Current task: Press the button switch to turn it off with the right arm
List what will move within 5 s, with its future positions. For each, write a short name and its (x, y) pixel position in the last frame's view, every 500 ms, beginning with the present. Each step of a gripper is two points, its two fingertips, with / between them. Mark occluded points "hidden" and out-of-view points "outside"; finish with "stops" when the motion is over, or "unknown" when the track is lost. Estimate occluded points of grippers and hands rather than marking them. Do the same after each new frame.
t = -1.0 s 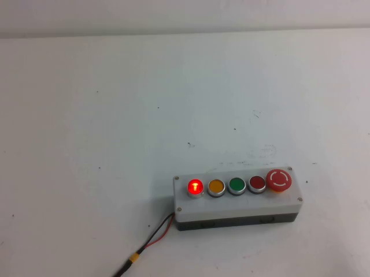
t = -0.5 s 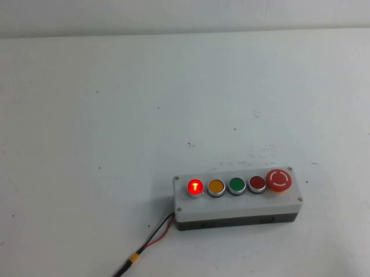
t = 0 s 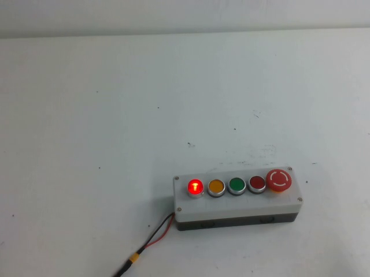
robot's right gripper: outside outside outside outside outside (261, 179)/(261, 179) (196, 177)/(196, 177) (194, 176)/(194, 176) (197, 175)/(197, 175) (195, 186)/(195, 186) (192, 191)/(192, 191)

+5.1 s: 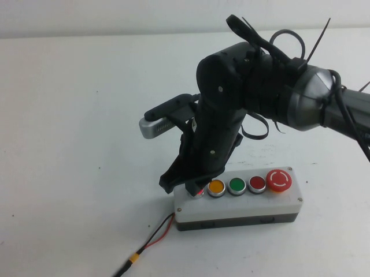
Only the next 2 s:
robot's right gripper: (192, 189)/(192, 189) (226, 161)/(226, 161) (312, 191)/(312, 191) (321, 154)/(321, 154) outside

